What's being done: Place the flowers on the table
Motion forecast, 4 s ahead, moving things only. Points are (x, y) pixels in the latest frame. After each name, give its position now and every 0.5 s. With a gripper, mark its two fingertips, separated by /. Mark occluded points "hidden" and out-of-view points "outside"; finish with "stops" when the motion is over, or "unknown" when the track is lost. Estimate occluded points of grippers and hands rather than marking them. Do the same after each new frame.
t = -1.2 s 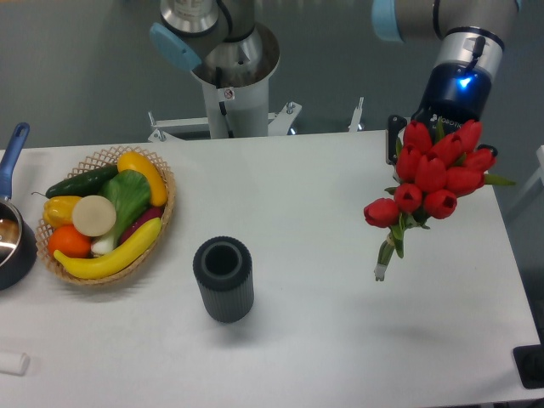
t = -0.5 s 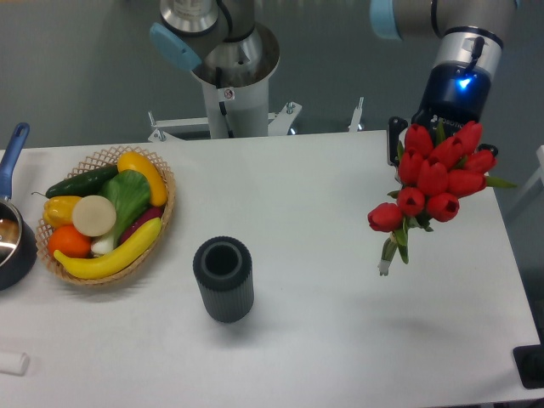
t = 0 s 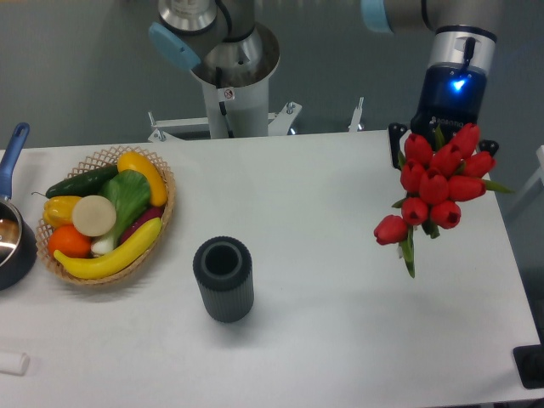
bouquet of red tulips: (435, 187) (420, 215) (397, 243) (369, 271) (359, 287) (364, 304) (386, 325) stops
gripper: (442, 210)/(407, 203) (445, 216)/(412, 214) (415, 239)/(387, 235) (393, 262)/(368, 255) (380, 280)/(357, 271) (375, 291)/(350, 280) (378, 290)/(336, 271) (416, 261)/(365, 246) (431, 217)/(383, 191)

